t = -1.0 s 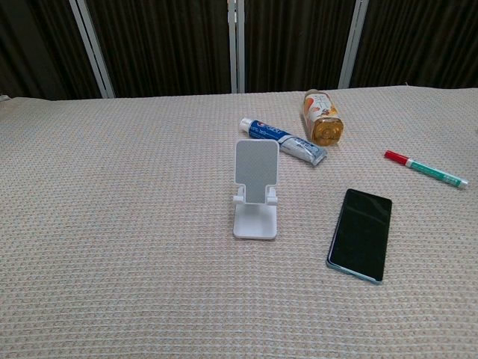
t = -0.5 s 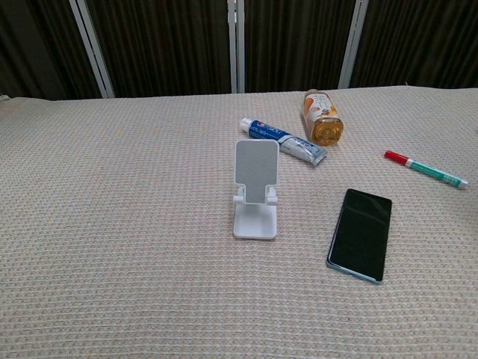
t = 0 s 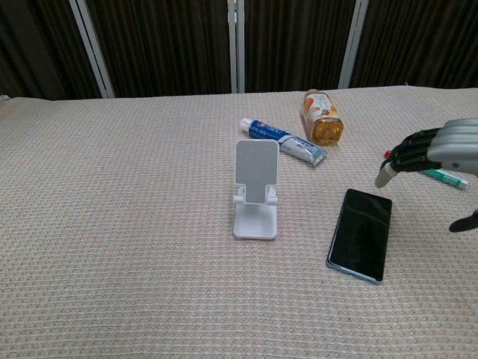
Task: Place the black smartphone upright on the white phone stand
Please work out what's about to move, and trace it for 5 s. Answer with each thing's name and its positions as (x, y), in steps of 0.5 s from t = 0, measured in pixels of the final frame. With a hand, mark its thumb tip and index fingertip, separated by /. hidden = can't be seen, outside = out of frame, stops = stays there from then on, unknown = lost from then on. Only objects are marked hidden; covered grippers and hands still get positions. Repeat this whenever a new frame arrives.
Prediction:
black smartphone: (361, 234) (361, 234) (361, 234) (361, 234) (361, 234) (377, 241) (380, 203) (335, 124) (289, 94) (264, 121) (253, 138)
silver robot hand: (451, 228)/(378, 184) (381, 244)/(306, 214) (382, 239)/(317, 220) (393, 241)/(328, 227) (416, 254)/(332, 230) (404, 254)/(339, 234) (405, 216)/(341, 196) (358, 137)/(296, 123) (312, 123)/(249, 113) (287, 156)/(222, 149) (278, 173)/(214, 168)

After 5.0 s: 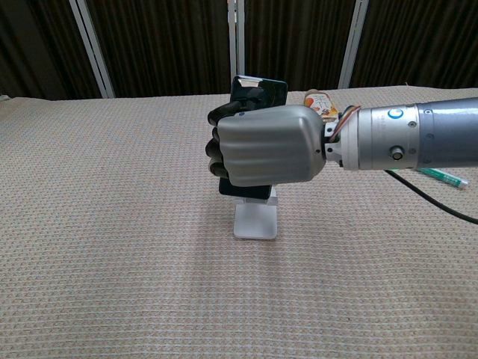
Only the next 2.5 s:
black smartphone: (253, 138) (255, 142) (260, 145) stops
silver robot hand: (278, 173)/(214, 168) (279, 177)/(215, 172) (285, 180)/(222, 175) (291, 176)/(224, 171) (301, 159)/(232, 149) (329, 112)/(252, 92)

